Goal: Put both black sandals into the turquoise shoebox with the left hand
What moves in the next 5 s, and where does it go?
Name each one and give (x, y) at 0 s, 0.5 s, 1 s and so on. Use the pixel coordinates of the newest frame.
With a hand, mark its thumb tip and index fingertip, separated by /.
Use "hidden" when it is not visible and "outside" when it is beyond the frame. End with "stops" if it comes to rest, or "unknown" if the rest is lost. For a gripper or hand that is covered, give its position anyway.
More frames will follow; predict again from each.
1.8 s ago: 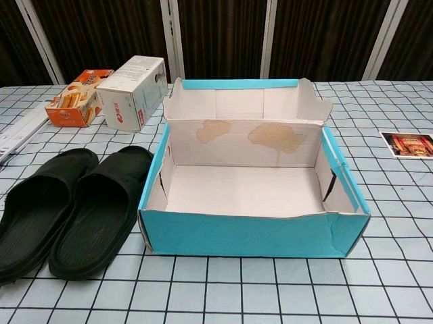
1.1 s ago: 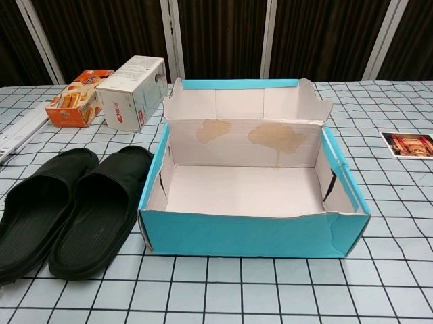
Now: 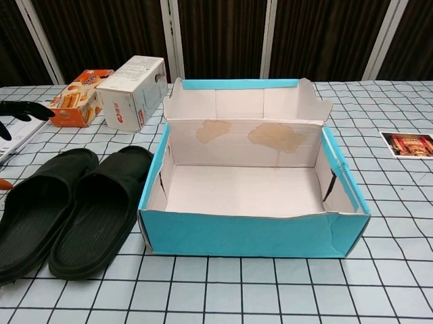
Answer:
black sandal: (39, 211) (39, 211) (39, 209) (38, 209) (36, 214) (30, 205) (14, 140) (37, 38) (209, 65) (253, 103) (249, 119)
left robot hand: (12, 187)/(53, 115) (14, 188)/(59, 124) (28, 194)/(66, 135) (51, 198)/(85, 147) (51, 196)/(79, 153) (42, 178)/(68, 143) (8, 129)/(39, 86) outside (298, 84)/(365, 100) (293, 118)/(347, 141) (284, 136)/(328, 163)

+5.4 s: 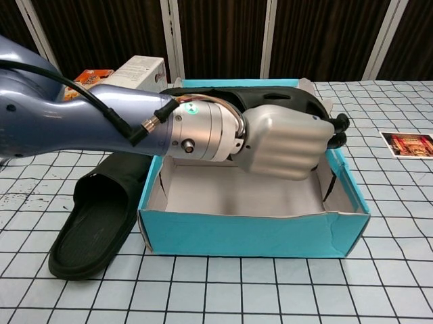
black sandal: (244, 123) (248, 126) (244, 126) (240, 132) (241, 139) (239, 145) (237, 148) (230, 143) (231, 142) (238, 140) (231, 147)
turquoise shoebox: (250, 176) (253, 174) (252, 174) (249, 176) (248, 174) (247, 172) (248, 170) (242, 166) (246, 166) (250, 166) (250, 166)
left robot hand: (274, 138)/(315, 165) (277, 144)/(318, 174) (273, 146)/(313, 174) (267, 153)/(307, 183) (265, 161)/(304, 193) (263, 166)/(303, 194) (264, 166)/(305, 188) (260, 159)/(300, 177) (262, 154)/(317, 163) (269, 147)/(335, 152) (264, 125)/(350, 119)

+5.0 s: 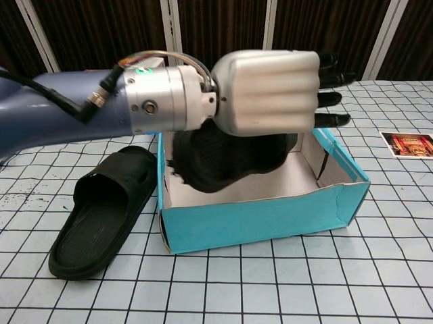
black sandal: (231, 147) (221, 122) (240, 137) (242, 150) stops
left robot hand: (264, 125)/(350, 119) (246, 113)/(323, 110) (267, 122)/(340, 116) (278, 126)/(348, 120) (280, 123)/(340, 109) (256, 117)/(312, 86) (181, 100)/(249, 58) (119, 140)/(179, 93) (94, 175)/(145, 127) (101, 181)/(151, 135) (103, 183)/(150, 135)

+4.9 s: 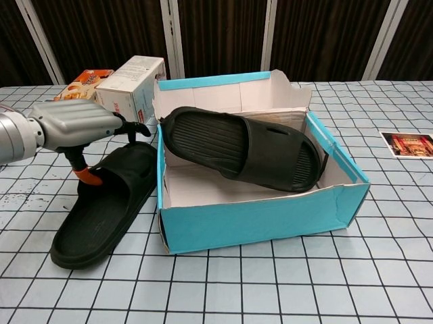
black sandal: (242, 150) (242, 150) (242, 150) (242, 150) (242, 150) (242, 150) (242, 150) (242, 150) (242, 150) (235, 151) (234, 151)
black sandal: (106, 205) (105, 205) (104, 205) (83, 188) (37, 101) (177, 57) (267, 111) (262, 138) (254, 153) (244, 161) (240, 166)
left robot hand: (101, 183)/(150, 136) (107, 183)/(150, 137) (110, 180)/(141, 149) (93, 156)/(130, 132) (14, 73)/(81, 51) (186, 24)/(269, 19) (288, 91)/(380, 97) (284, 138)/(365, 155) (271, 154)/(338, 176) (260, 165)/(322, 198) (256, 171)/(316, 206)

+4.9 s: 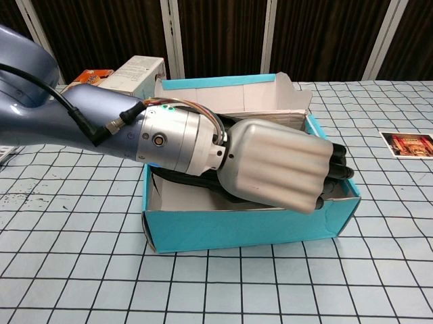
black sandal: (235, 151) (229, 151) (231, 151) (231, 151) (231, 151) (231, 151) (231, 151) (231, 151) (232, 153) (234, 160) (237, 165)
black sandal: (241, 165) (234, 169) (245, 161) (244, 160) (244, 159) (244, 159) (244, 159) (244, 160) (244, 164) (244, 176) (246, 185)
left robot hand: (257, 170)/(318, 207) (250, 172)/(309, 206) (256, 165)/(352, 182) (248, 160)/(349, 166) (234, 146)/(339, 117) (217, 128)/(270, 61) (229, 153)/(260, 72) (240, 170)/(262, 101) (245, 196)/(267, 125) (242, 213)/(265, 143) (242, 217)/(265, 148)

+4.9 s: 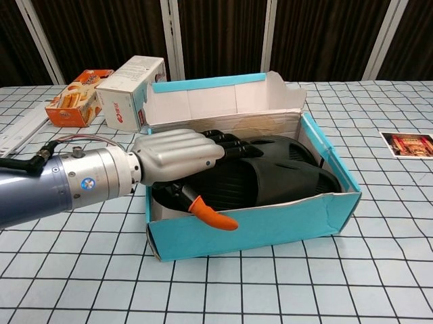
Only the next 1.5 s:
left robot hand: (237, 226)/(262, 154) (260, 181)/(277, 122) (97, 99)/(129, 0) outside

